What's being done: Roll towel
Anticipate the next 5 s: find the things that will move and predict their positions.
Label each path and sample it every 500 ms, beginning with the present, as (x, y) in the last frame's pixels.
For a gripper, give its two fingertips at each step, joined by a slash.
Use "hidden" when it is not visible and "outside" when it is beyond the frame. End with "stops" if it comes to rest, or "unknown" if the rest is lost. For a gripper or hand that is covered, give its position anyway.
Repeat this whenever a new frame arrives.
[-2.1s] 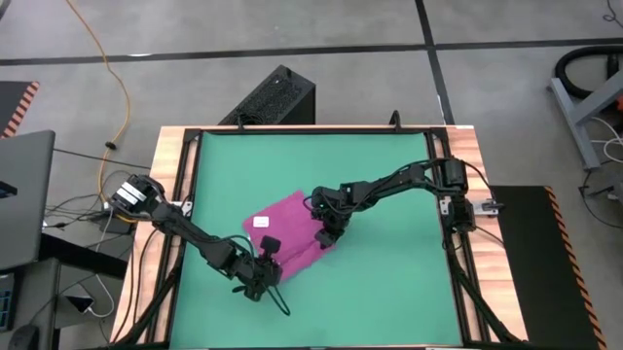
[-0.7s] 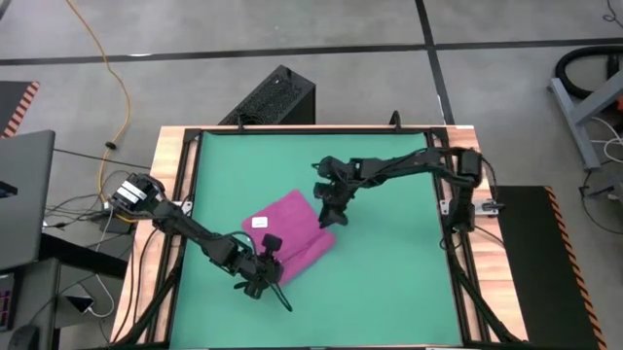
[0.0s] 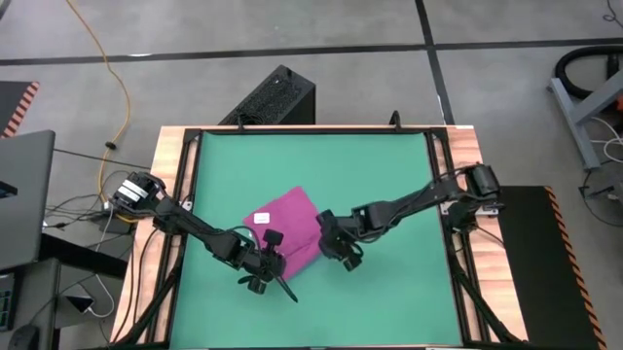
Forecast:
robot's right gripper: (326, 255)/(319, 243) (329, 255)/(319, 238) (330, 246)/(322, 229) (332, 250)/(324, 233) (331, 247)/(326, 236) (331, 241)/(331, 240) (331, 239)/(331, 239) (331, 240)/(330, 240) (327, 246)/(327, 246) stops

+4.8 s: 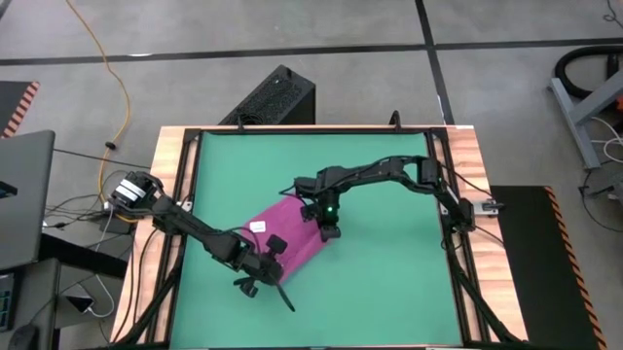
robot's left gripper: (280, 272)/(280, 272) (278, 267)/(278, 267) (285, 289)/(285, 289) (281, 286)/(281, 286) (277, 271)/(277, 271) (271, 264)/(271, 264) (272, 269)/(272, 269) (268, 268)/(268, 268) (266, 269)/(266, 269) (260, 270)/(260, 270) (260, 270)/(260, 270)
robot's right gripper: (324, 243)/(323, 242) (323, 244)/(323, 244) (320, 244)/(320, 244) (319, 245)/(319, 244) (319, 245)/(319, 244) (319, 245)/(319, 245) (318, 244)/(318, 241) (319, 243)/(317, 239) (315, 234)/(309, 224) (290, 215)/(289, 214) (284, 212)/(284, 212)

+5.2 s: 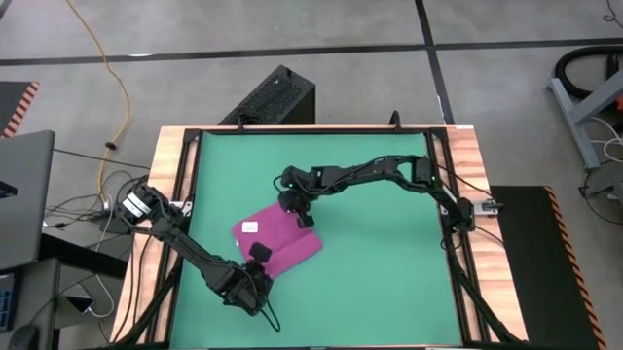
magenta towel: (277, 237) (279, 232) (283, 231) (286, 231) stops
robot's left gripper: (258, 269)/(258, 269) (256, 257)/(256, 257) (256, 255)/(256, 255) (264, 254)/(264, 254) (268, 255)/(268, 255) (270, 253)/(270, 253) (272, 249)/(272, 249) (269, 251)/(269, 251) (264, 253)/(264, 253) stops
robot's right gripper: (289, 210)/(289, 210) (302, 209)/(302, 208) (311, 213)/(311, 213) (304, 206)/(304, 204) (306, 233)/(306, 233) (304, 244)/(304, 244) (306, 245)/(306, 245) (307, 245)/(307, 245) (306, 246)/(306, 245) (328, 268)/(324, 258) (321, 265)/(314, 246)

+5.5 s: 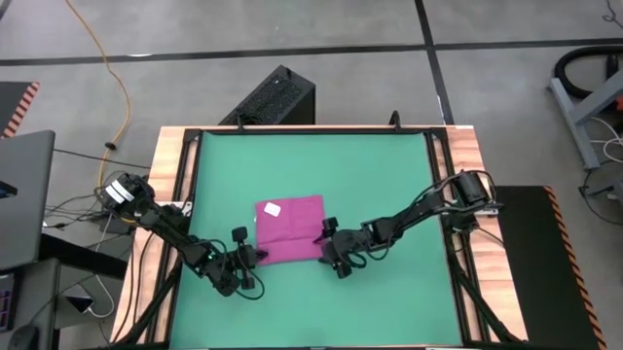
magenta towel: (290, 229) (290, 230) (289, 232) (301, 238) (309, 240) (312, 239) (315, 238) (317, 242) (317, 243) stops
robot's left gripper: (263, 253)/(263, 253) (263, 253)/(263, 253) (264, 257)/(264, 257) (267, 260)/(267, 260) (280, 248)/(280, 248) (284, 251)/(284, 251) (287, 245)/(287, 245) (285, 250)/(285, 250) (292, 237)/(292, 237) (290, 240)/(290, 240) (286, 251)/(286, 251)
robot's right gripper: (322, 259)/(316, 241) (322, 255)/(320, 239) (322, 247)/(321, 244) (332, 259)/(332, 258) (334, 257)/(334, 257) (334, 256)/(334, 255) (335, 256)/(336, 256) stops

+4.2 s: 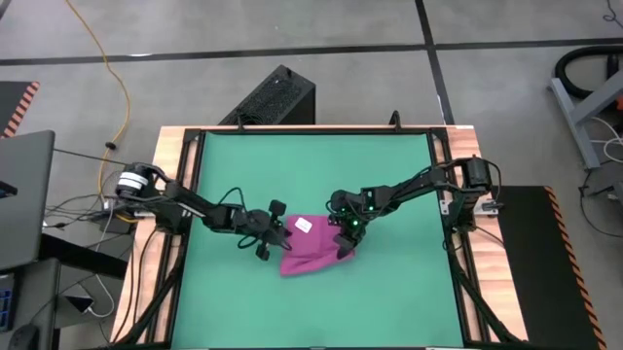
magenta towel: (316, 243) (316, 245) (315, 249) (314, 248) (314, 243) (312, 241) (311, 238) (310, 235) (310, 230) stops
robot's left gripper: (293, 233)/(293, 233) (289, 244)/(289, 244) (284, 256)/(284, 256) (278, 247)/(278, 247) (289, 264)/(289, 264) (292, 274)/(292, 274) (292, 268)/(292, 268) (292, 260)/(292, 260) (291, 254)/(291, 254) (290, 251)/(290, 251) (290, 249)/(290, 249)
robot's right gripper: (338, 259)/(338, 259) (337, 258)/(338, 258) (339, 260)/(340, 260) (338, 256)/(339, 256) (337, 249)/(338, 249) (334, 243)/(335, 243) (334, 242)/(335, 242) (332, 238)/(332, 238) (330, 231)/(333, 230) (339, 214)/(341, 209) (335, 231)/(333, 220)

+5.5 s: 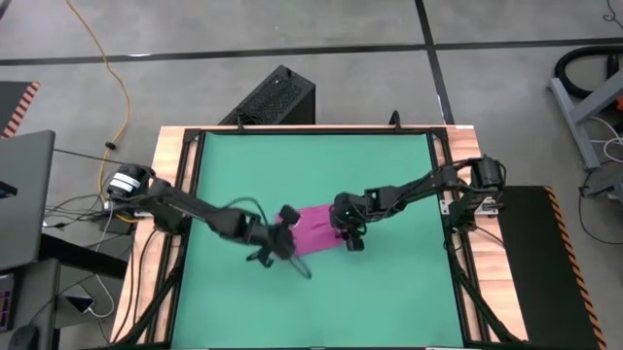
magenta towel: (311, 229) (312, 229) (312, 227) (312, 224) (313, 221) (313, 220) (313, 220) (316, 218) stops
robot's left gripper: (297, 237)/(297, 237) (305, 246)/(305, 246) (294, 244)/(294, 244) (289, 239)/(289, 239) (289, 230)/(289, 230) (289, 230)/(289, 230) (296, 224)/(296, 224) (291, 227)/(291, 227) stops
robot's right gripper: (335, 238)/(333, 227) (335, 236)/(334, 225) (334, 235)/(334, 224) (329, 228)/(331, 217) (327, 229)/(327, 219) (333, 229)/(334, 229) (335, 233)/(335, 232) (335, 233)/(335, 231) (338, 235)/(338, 233) (335, 247)/(335, 229) (341, 240)/(343, 224)

